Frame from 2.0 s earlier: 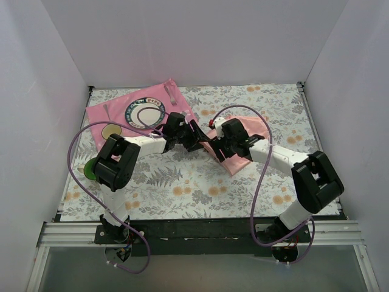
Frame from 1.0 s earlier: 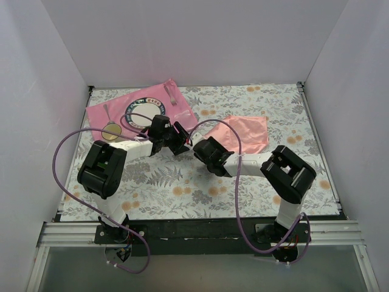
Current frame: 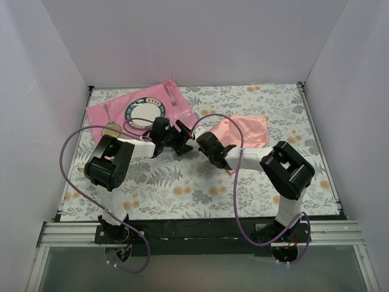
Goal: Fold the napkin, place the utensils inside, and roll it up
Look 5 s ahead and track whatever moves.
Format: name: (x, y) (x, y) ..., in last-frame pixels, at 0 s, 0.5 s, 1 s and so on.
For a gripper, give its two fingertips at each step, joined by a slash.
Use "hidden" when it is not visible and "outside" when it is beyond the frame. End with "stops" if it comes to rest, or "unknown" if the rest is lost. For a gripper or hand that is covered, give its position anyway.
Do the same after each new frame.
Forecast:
peach satin napkin: (238, 141) (239, 139) (239, 139) (239, 140) (237, 139) (236, 138) (235, 135) (232, 135) (230, 137) (226, 139) (224, 141)
robot's left gripper: (193, 148)/(200, 137) (205, 152)/(212, 142) (208, 145)/(210, 144) (209, 146)/(209, 145) (209, 147)/(210, 146) (207, 147)/(209, 144) (198, 141)/(205, 135) (195, 139)/(201, 134) (195, 147)/(203, 140) (187, 137)/(197, 130) (197, 134)/(206, 129)
robot's right gripper: (216, 150)/(216, 150) (216, 147)/(216, 147) (215, 150)/(215, 150) (214, 156)/(222, 149) (214, 155)/(223, 147) (219, 150)/(219, 150) (215, 146)/(215, 146) (211, 145)/(211, 145) (210, 148)/(210, 148) (208, 158)/(219, 152) (229, 144)/(234, 143)

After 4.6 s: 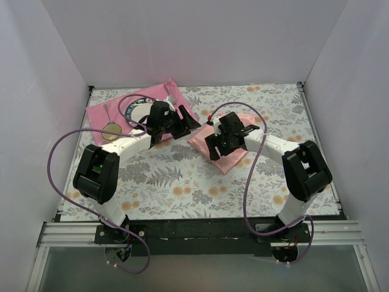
robot's left gripper: (190, 132)/(200, 126) (198, 133)/(207, 128) (199, 134)/(208, 129) (202, 135)/(211, 130) (213, 135)/(216, 133) (210, 135)/(214, 133) (205, 139)/(210, 137) (202, 137)/(207, 135) (192, 134)/(198, 129) (188, 141)/(195, 133) (194, 146)/(199, 136)
robot's right gripper: (211, 158)/(222, 151) (234, 142)/(234, 142) (239, 140)/(239, 140) (236, 140)/(240, 139) (226, 144)/(227, 144) (223, 150)/(226, 149) (215, 156)/(220, 153) (211, 159)/(216, 154) (211, 157)/(216, 152) (214, 155)/(214, 155) (214, 155)/(214, 155)

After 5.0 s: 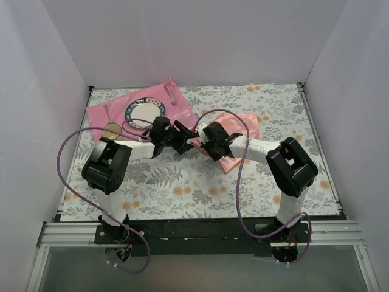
robot's left gripper: (194, 146)/(199, 136) (197, 157)/(203, 147) (202, 150)/(207, 142) (202, 148)/(203, 146) (202, 147)/(205, 146) (196, 144)/(206, 140) (194, 151)/(203, 148) (201, 152)/(208, 149) (210, 168)/(214, 167) (218, 164)/(221, 163) (221, 163)/(224, 162)

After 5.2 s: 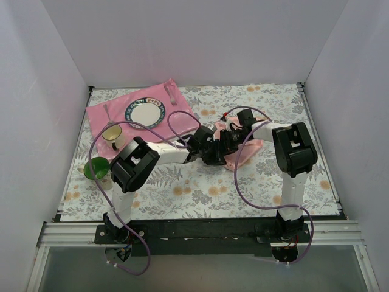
peach satin napkin: (239, 141) (240, 141) (236, 142) (233, 145) stops
robot's left gripper: (222, 163)/(225, 162) (223, 162)/(226, 162) (208, 167)/(218, 165) (194, 153)/(202, 145) (200, 149)/(208, 140) (197, 152)/(206, 145) stops
robot's right gripper: (214, 156)/(216, 156) (219, 153)/(223, 153) (219, 151)/(224, 151) (213, 154)/(218, 153) (212, 156)/(216, 155) (220, 139)/(225, 137) (221, 145)/(221, 145) (223, 138)/(223, 138) (222, 146)/(222, 146) (223, 145)/(223, 145) (222, 148)/(222, 148)

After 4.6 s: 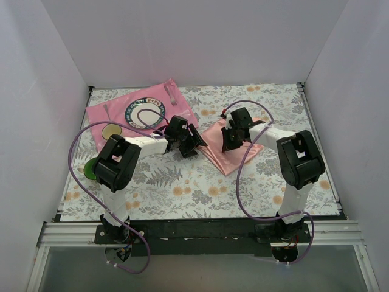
robot's left gripper: (197, 153)/(207, 145) (197, 153)/(208, 144) (198, 153)/(209, 145) (194, 152)/(205, 145) (179, 141)/(188, 131) (176, 144)/(184, 132) (176, 147)/(185, 135) (187, 150)/(194, 142) (197, 154)/(204, 149) (204, 150)/(209, 147) (210, 150)/(213, 148)
robot's right gripper: (223, 150)/(223, 150) (222, 147)/(222, 147) (221, 150)/(221, 150) (219, 148)/(224, 146) (202, 152)/(211, 145) (202, 157)/(209, 151) (209, 151)/(209, 151) (209, 151)/(209, 151) (213, 150)/(213, 150) (216, 149)/(216, 149) (216, 149)/(216, 149)

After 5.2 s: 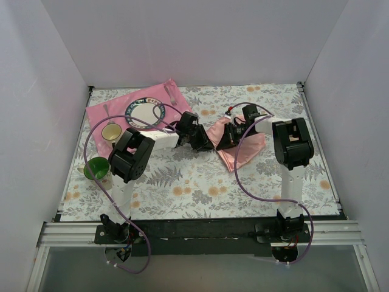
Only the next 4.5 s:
peach satin napkin: (238, 141) (239, 141) (239, 140) (239, 140) (240, 139) (241, 137) (242, 136) stops
robot's left gripper: (211, 148)/(214, 147) (213, 148)/(216, 146) (214, 148)/(217, 146) (214, 147)/(217, 145) (215, 147)/(217, 145) (214, 145)/(218, 144) (218, 139)/(222, 137) (220, 139)/(224, 137) (218, 145)/(229, 138) (218, 143)/(228, 135)
robot's right gripper: (216, 149)/(217, 149) (217, 144)/(223, 143) (219, 163)/(229, 156) (222, 157)/(229, 152) (226, 153)/(227, 152) (229, 150)/(229, 150) (231, 149)/(231, 149) stops

